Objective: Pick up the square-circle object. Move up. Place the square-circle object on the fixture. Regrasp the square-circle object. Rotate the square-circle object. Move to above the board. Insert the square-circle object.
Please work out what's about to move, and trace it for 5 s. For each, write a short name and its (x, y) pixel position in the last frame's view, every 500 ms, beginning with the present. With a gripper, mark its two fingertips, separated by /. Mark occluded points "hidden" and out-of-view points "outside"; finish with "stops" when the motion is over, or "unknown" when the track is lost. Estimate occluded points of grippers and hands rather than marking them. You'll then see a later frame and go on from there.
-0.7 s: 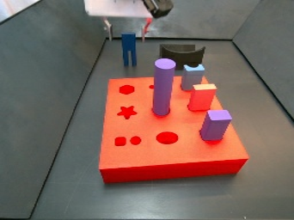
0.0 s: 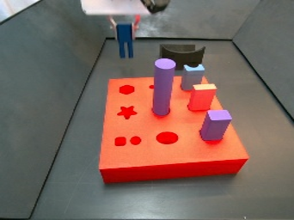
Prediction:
dark blue two-pronged square-circle peg: (125, 40) (121, 23) (117, 7) hidden hidden hidden hidden (124, 0) (118, 26) (108, 68) (115, 95)
gripper: (133, 40)/(121, 40) (130, 18)/(116, 19) outside outside outside outside outside outside (138, 24)/(106, 24) (126, 69)/(97, 71) (130, 95)/(104, 98)

